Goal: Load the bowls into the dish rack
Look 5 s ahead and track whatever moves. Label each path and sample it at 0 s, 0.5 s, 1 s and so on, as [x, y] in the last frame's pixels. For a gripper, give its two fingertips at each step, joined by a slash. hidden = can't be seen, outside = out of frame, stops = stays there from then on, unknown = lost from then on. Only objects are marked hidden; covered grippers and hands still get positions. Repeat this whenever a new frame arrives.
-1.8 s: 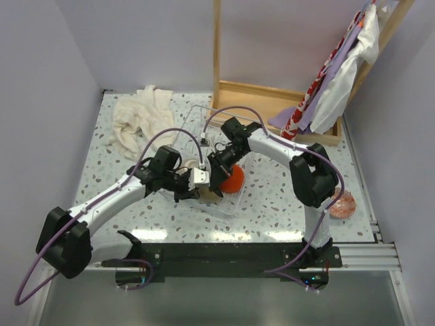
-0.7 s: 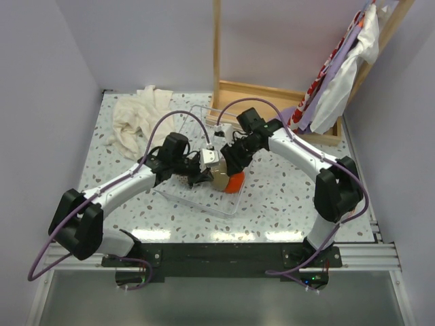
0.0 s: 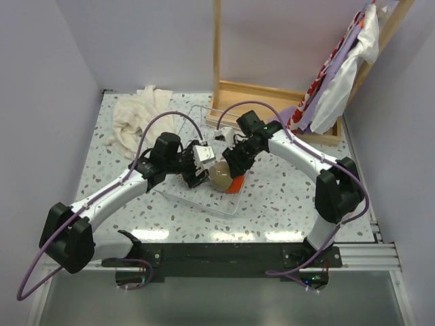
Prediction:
tan bowl: [221, 176] [222, 176] [218, 178] [219, 177] [220, 176] [222, 177] [223, 177] [225, 177] [226, 177] [228, 179] [228, 181]
robot's left gripper: [204, 160]/[210, 179] [206, 162]/[212, 181] [209, 166]/[214, 184] [213, 164]/[217, 182] [209, 165]/[214, 181] [193, 140]/[203, 155] [174, 137]/[188, 148] [170, 138]/[184, 147] [169, 139]/[183, 149] [170, 143]/[183, 152] [171, 144]/[184, 154]
robot's right gripper: [232, 177]/[235, 172] [233, 178]/[236, 173] [228, 184]/[230, 178] [223, 188]/[226, 183] [222, 185]/[225, 180] [222, 178]/[226, 159] [216, 183]/[215, 163] [216, 183]/[216, 164] [213, 181]/[212, 168] [219, 192]/[218, 186] [221, 186]/[221, 176]

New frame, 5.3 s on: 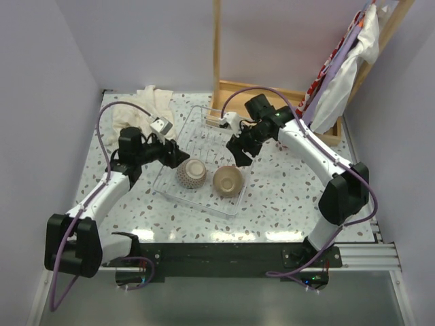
blue zigzag bowl with red interior: hidden [339, 203] [339, 203] [339, 203] [339, 203] [323, 195] [272, 179] [222, 180] [198, 185] [197, 190] [200, 191]
robot's left gripper: [179, 147]/[189, 155] [191, 138]/[200, 147] [189, 131]/[199, 140] [189, 131]/[200, 139] [189, 132]/[199, 141] [188, 134]/[198, 143] [189, 140]/[196, 146] [190, 147]/[190, 147] [181, 144]/[181, 144] [180, 153]/[180, 153] [187, 174]/[187, 174]
robot's right gripper: [236, 166]/[243, 153] [255, 183]/[262, 166] [311, 202]/[328, 193] [319, 211]/[335, 205] [327, 207]/[328, 207] [317, 205]/[317, 204] [273, 187]/[273, 187] [227, 183]/[227, 183] [202, 186]/[202, 186] [203, 192]/[203, 192] [206, 195]/[204, 194]

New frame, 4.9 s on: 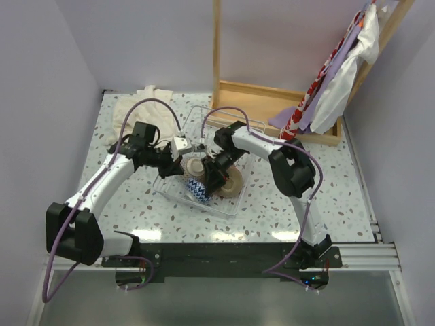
robot's left gripper: [184, 172]/[184, 172] [191, 179]/[191, 179] [184, 165]/[186, 175] [154, 139]/[166, 147] [137, 143]/[153, 146] [136, 146]/[152, 148] [136, 144]/[152, 146] [138, 147]/[153, 149] [140, 149]/[155, 151] [150, 142]/[161, 145] [159, 140]/[169, 144]
robot's right gripper: [205, 195]/[204, 194] [214, 194]/[213, 192] [214, 189]/[213, 186] [211, 178]/[217, 169] [196, 191]/[205, 184] [189, 185]/[199, 178] [190, 187]/[198, 181] [189, 197]/[198, 190] [195, 200]/[195, 200] [194, 186]/[194, 186] [196, 191]/[196, 191]

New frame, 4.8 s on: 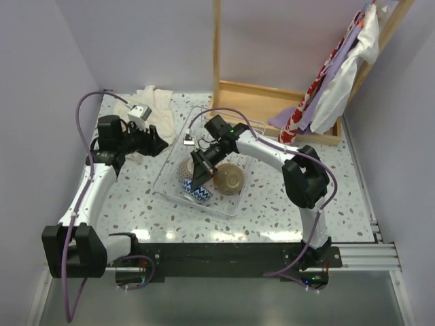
blue zigzag bowl with red interior: [196, 191] [207, 194] [211, 188] [214, 193] [214, 195] [211, 194] [207, 194] stops
robot's left gripper: [158, 140]/[168, 144] [160, 140]/[169, 145] [161, 141]/[169, 145] [160, 139]/[169, 144] [158, 134]/[168, 140] [154, 137]/[164, 143] [149, 142]/[160, 148] [148, 144]/[159, 149] stops
robot's right gripper: [192, 190]/[192, 190] [203, 191]/[203, 191] [211, 180]/[213, 180] [215, 168]/[219, 163] [221, 172]/[222, 164] [224, 193]/[224, 193] [222, 191]/[222, 190] [221, 191]/[221, 190] [225, 197]/[225, 196] [225, 190]/[225, 185] [221, 188]/[221, 188]

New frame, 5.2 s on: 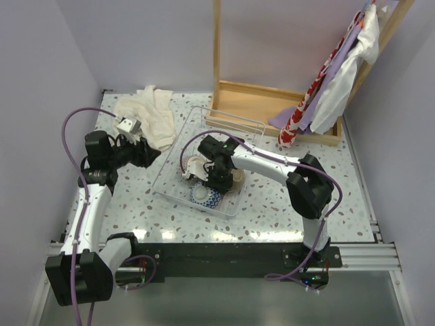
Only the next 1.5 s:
robot's left gripper: [150, 146]/[160, 151] [149, 146]/[160, 151] [140, 133]/[160, 141] [133, 135]/[155, 140]
robot's right gripper: [222, 193]/[223, 193] [224, 192]/[224, 191] [242, 188]/[245, 175] [253, 184]/[271, 166]

